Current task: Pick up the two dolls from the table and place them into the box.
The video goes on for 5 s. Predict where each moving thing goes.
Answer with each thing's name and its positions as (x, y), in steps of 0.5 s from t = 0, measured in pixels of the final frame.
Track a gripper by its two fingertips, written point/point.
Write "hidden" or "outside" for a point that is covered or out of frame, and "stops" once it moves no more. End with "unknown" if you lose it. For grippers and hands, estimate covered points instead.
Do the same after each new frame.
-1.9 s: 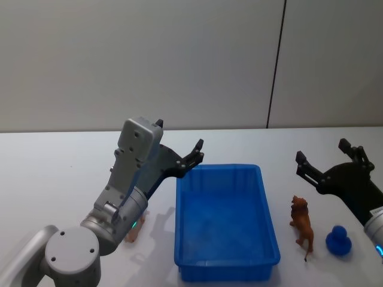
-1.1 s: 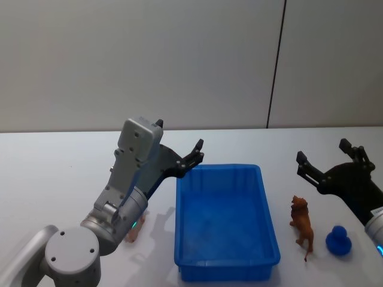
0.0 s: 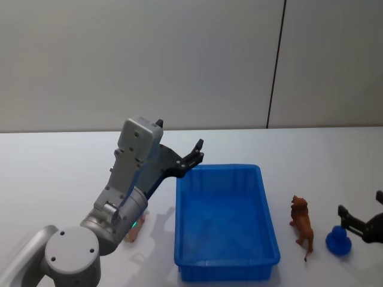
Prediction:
blue toy duck: (339, 241) (339, 241) (339, 241) (339, 240) (340, 235) (340, 214) (322, 191) (289, 193) (245, 215) (202, 224) (198, 208)
robot's right gripper: (340, 211)/(376, 197) (338, 234)/(371, 220) (327, 248)/(358, 232) (322, 251)/(348, 238) (328, 244)/(344, 236) (330, 220)/(344, 213) (314, 190)/(325, 183) (276, 201)/(284, 195) (251, 212)/(263, 201) (240, 216)/(264, 194) (260, 210)/(289, 189)

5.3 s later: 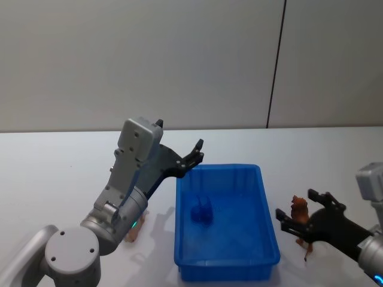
brown toy lion: (302, 223) (302, 223) (302, 217) (303, 211) (303, 204) (294, 174) (259, 173) (239, 217) (233, 239) stops
robot's left gripper: (161, 121)/(199, 140) (161, 121)/(199, 140) (161, 121)/(199, 140) (161, 121)/(199, 140) (161, 121)/(199, 140) (161, 121)/(199, 140) (161, 121)/(199, 140) (161, 121)/(199, 140) (161, 121)/(199, 140) (160, 122)/(198, 141) (139, 138)/(178, 156)
robot's right gripper: (280, 216)/(310, 196) (297, 231)/(327, 214) (297, 241)/(323, 227) (302, 238)/(315, 231) (305, 221)/(314, 216) (295, 192)/(304, 186) (264, 192)/(272, 185) (242, 208)/(259, 192) (255, 205)/(284, 183) (279, 201)/(310, 181) (287, 200)/(318, 180)

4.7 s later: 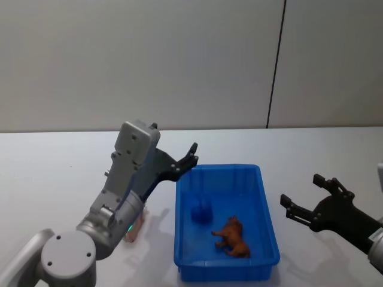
blue toy duck: (202, 213) (202, 213) (202, 213) (202, 213) (202, 213) (202, 213) (202, 213) (202, 213) (202, 213) (202, 213) (211, 212)
pink toy pig: (135, 218) (135, 218) (135, 218) (135, 218) (135, 218) (135, 218) (134, 216) (132, 201) (144, 170) (173, 158) (197, 183)
robot's left gripper: (154, 125)/(192, 144) (129, 153)/(167, 170) (119, 182)/(157, 198) (118, 194)/(153, 209) (115, 204)/(149, 217) (114, 212)/(146, 224) (122, 217)/(138, 224) (122, 204)/(135, 210) (131, 166)/(145, 173) (163, 157)/(177, 165) (184, 169)/(203, 181)

